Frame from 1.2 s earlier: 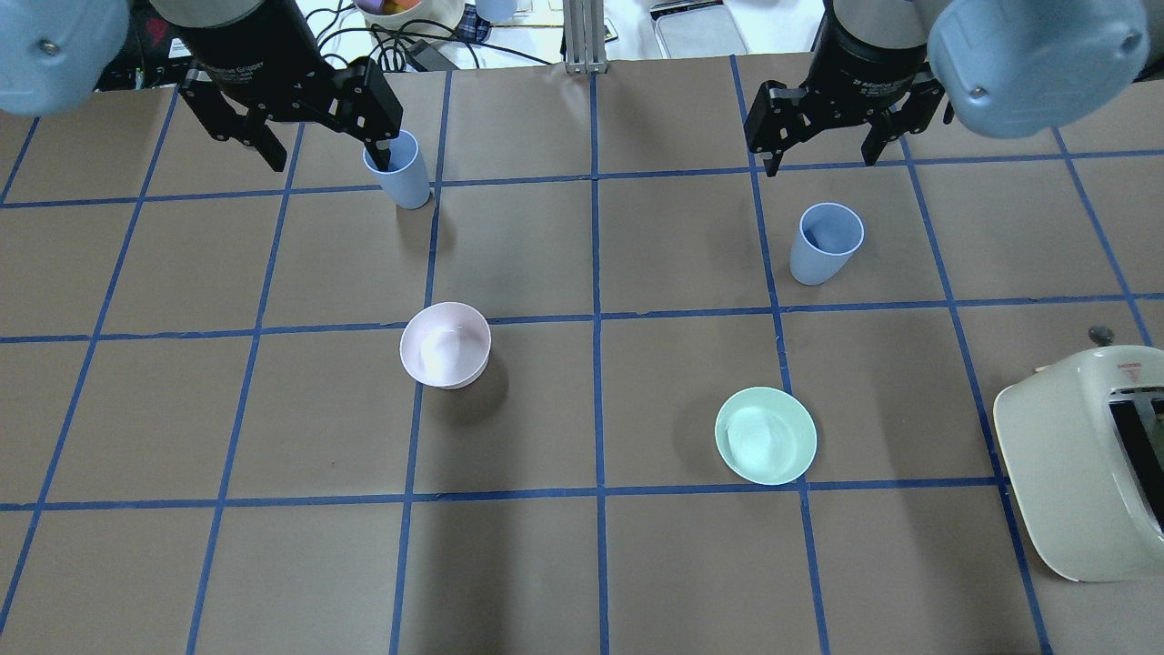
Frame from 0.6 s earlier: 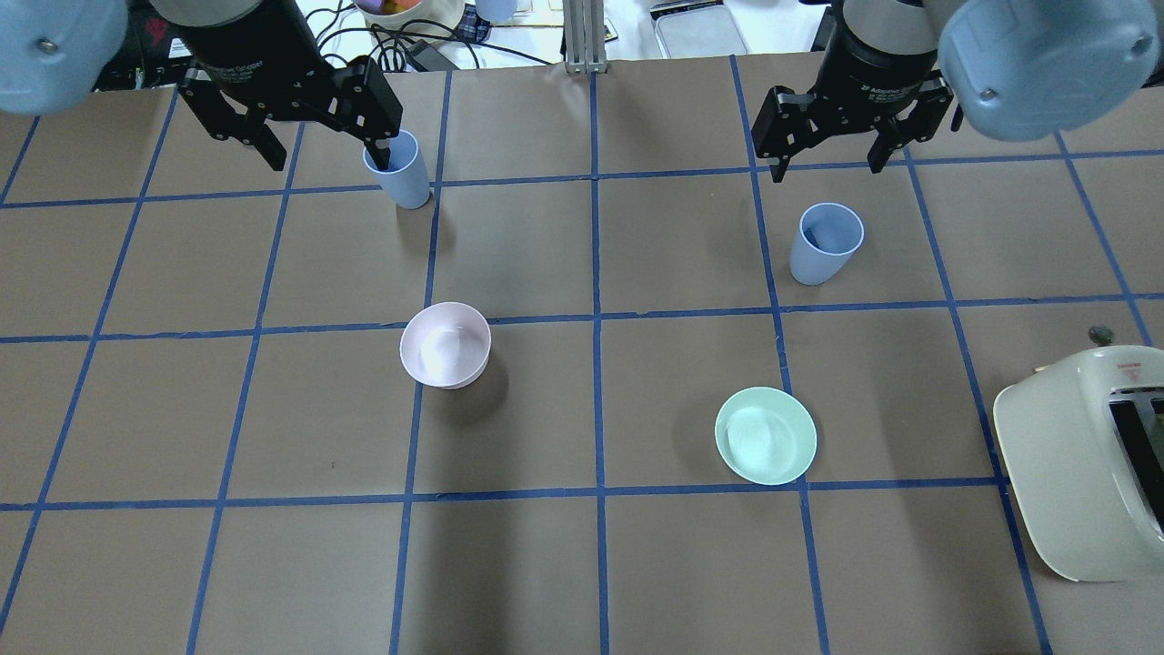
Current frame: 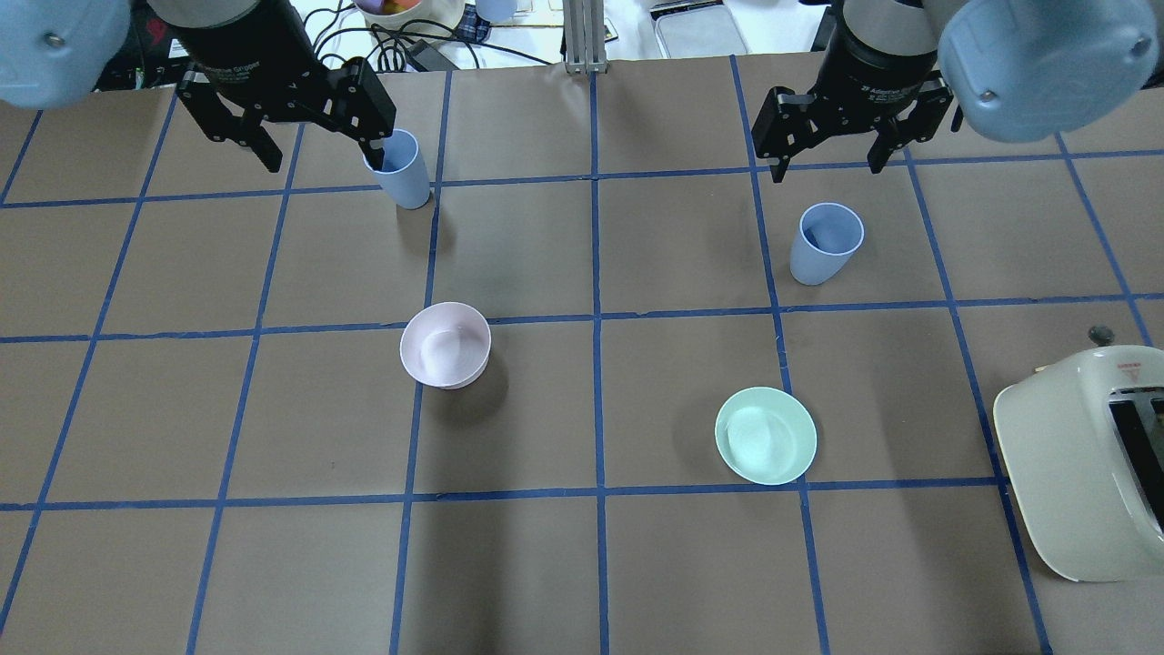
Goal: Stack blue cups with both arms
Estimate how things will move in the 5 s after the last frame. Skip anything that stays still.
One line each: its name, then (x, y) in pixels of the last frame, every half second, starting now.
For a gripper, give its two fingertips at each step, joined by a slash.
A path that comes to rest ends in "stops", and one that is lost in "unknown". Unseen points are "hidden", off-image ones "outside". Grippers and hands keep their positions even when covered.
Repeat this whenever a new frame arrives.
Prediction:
blue cup: (398, 169) (398, 169) (398, 169) (398, 169) (437, 169) (519, 186) (574, 220) (598, 244) stops
blue cup: (826, 242) (826, 242) (826, 242) (826, 242) (826, 242) (826, 242) (826, 242) (824, 240) (805, 214) (786, 187) (682, 184)
robot's left gripper: (284, 166)/(376, 163) (326, 132)/(402, 129) (374, 136)/(434, 135) (398, 159)/(435, 159) (424, 155)/(426, 155) (546, 171)/(548, 170) (614, 225)/(617, 225) (574, 223)/(621, 221) (479, 172)/(557, 164) (394, 189)/(486, 183) (335, 189)/(428, 186)
robot's right gripper: (778, 174)/(868, 166) (779, 173)/(868, 165) (779, 173)/(868, 165) (778, 179)/(867, 171) (800, 179)/(888, 174) (856, 195)/(935, 195) (832, 213)/(897, 216) (830, 228)/(881, 230) (850, 228)/(853, 228) (827, 187)/(830, 187) (707, 169)/(711, 170)

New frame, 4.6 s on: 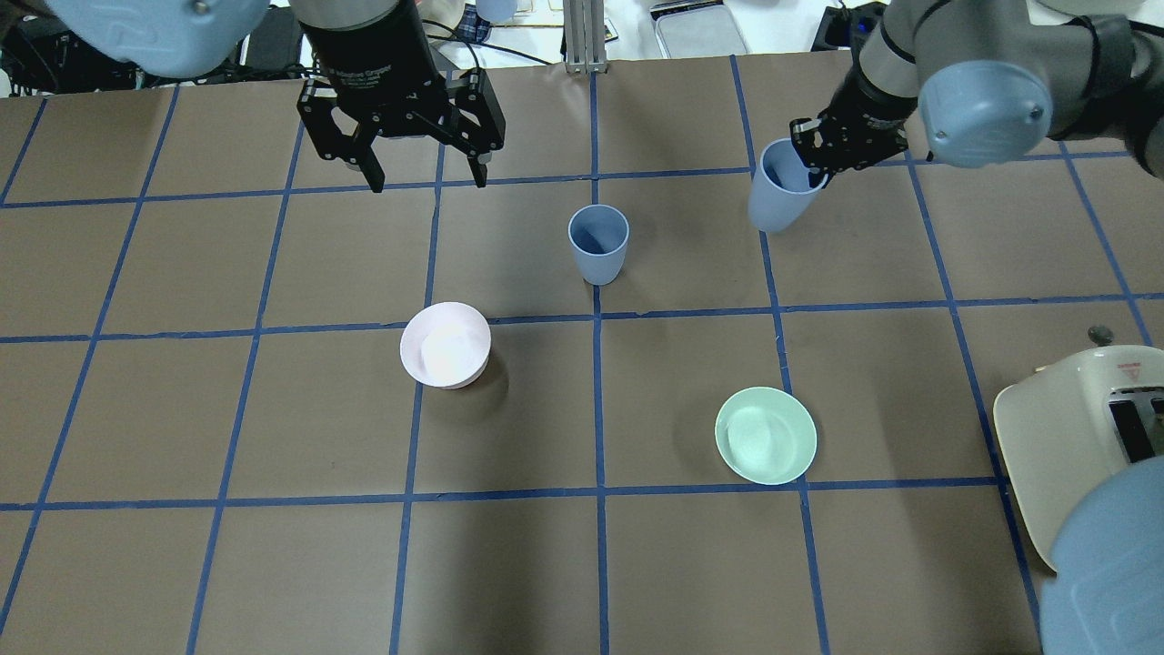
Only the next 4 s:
blue cup: (784, 184) (666, 184) (611, 191) (597, 201) (597, 216) stops
robot's left gripper: (385, 187)/(478, 181) (326, 190)/(420, 186) (283, 188)/(377, 180) (272, 183)/(367, 173) (264, 181)/(359, 170) (263, 175)/(357, 164) (267, 178)/(360, 167) (267, 173)/(359, 162) (234, 176)/(326, 161)
robot's right gripper: (814, 180)/(817, 181) (691, 171)/(695, 172) (625, 196)/(629, 197) (628, 198)/(631, 199) (626, 208)/(631, 209) (648, 158)/(704, 164) (784, 149)/(876, 140) (783, 142)/(875, 134) (773, 132)/(864, 126)

